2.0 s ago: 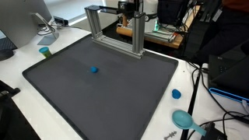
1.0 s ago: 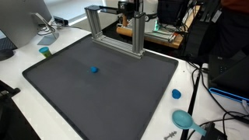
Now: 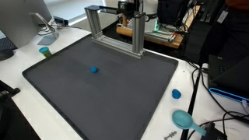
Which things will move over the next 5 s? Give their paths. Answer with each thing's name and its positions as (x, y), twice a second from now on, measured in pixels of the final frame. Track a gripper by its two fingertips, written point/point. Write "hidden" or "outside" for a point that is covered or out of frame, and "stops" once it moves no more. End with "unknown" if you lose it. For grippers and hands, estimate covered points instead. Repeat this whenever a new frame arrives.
gripper: outside outside outside/(123, 2) outside outside (117, 2)/(130, 3) (118, 3)/(130, 5) (118, 4)/(131, 5) (118, 4)/(131, 6) (118, 5)/(130, 7) (120, 7)/(128, 9)

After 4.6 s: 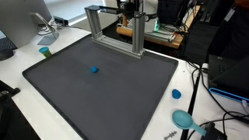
wooden roller with black grip block: (126, 20) (126, 20) (126, 20) (126, 20) (126, 20) (116, 17) (93, 15) (84, 19) (80, 26) (87, 44) (89, 48)
gripper: (119, 6)/(130, 7) (120, 7)/(129, 9) (121, 8)/(129, 9) (121, 8)/(129, 9) (121, 8)/(127, 9) outside outside outside/(80, 0) (72, 12)/(77, 13) (81, 34)/(86, 36) (83, 38)/(88, 40)

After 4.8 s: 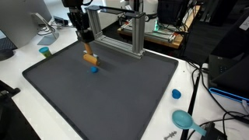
wooden roller with black grip block: (88, 47) (90, 51) (88, 52) (89, 54) (89, 56) stops
gripper: (82, 36)/(87, 38) (84, 41)/(88, 42) (82, 41)/(87, 44) (84, 44)/(89, 47) (83, 45)/(88, 48) (83, 47)/(88, 49) stops

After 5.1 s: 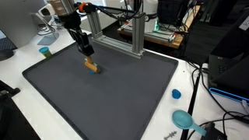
wooden roller with black grip block: (89, 58) (89, 58) (90, 58) (91, 58) (91, 58) (91, 59) (89, 60) (87, 62) (83, 66) (82, 66) (85, 64)
blue play dough lump: (93, 71) (93, 70) (94, 70) (95, 69) (95, 69) (95, 69) (94, 71) (91, 72) (87, 73) (87, 73) (90, 71)
gripper: (83, 48)/(87, 51) (83, 49)/(87, 51) (83, 49)/(88, 52) (84, 49)/(88, 52) (84, 49)/(88, 52) (83, 50)/(88, 53) (82, 51)/(87, 54) (80, 52)/(85, 55) (75, 57)/(80, 60) (75, 56)/(80, 59) (79, 54)/(84, 57)

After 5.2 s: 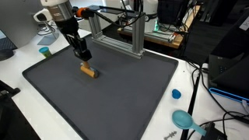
wooden roller with black grip block: (86, 63) (91, 58) (93, 57) (92, 57) (90, 58) (92, 53) (94, 47) (97, 40) (94, 38) (90, 35) (82, 34)
blue play dough lump: (91, 71) (95, 69) stops
gripper: (79, 53)/(85, 56) (86, 48)/(91, 51) (86, 48)/(91, 51) (85, 48)/(90, 51) (84, 47)/(87, 51) (76, 44)/(79, 48) (83, 40)/(89, 43) (90, 33)/(98, 33) (86, 26)/(95, 25) (82, 29)/(91, 27) (73, 24)/(83, 22)

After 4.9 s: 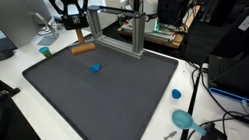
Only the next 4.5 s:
wooden roller with black grip block: (80, 33) (87, 36) (87, 41) (88, 47) (90, 52) (90, 54) (89, 56) stops
gripper: (71, 24)/(81, 23) (79, 27)/(88, 24) (76, 33)/(85, 30) (82, 41)/(89, 37) (83, 46)/(90, 43) (82, 49)/(89, 45) (82, 50)/(89, 46) (82, 50)/(89, 47) (83, 50)/(91, 47) (81, 50)/(89, 47)

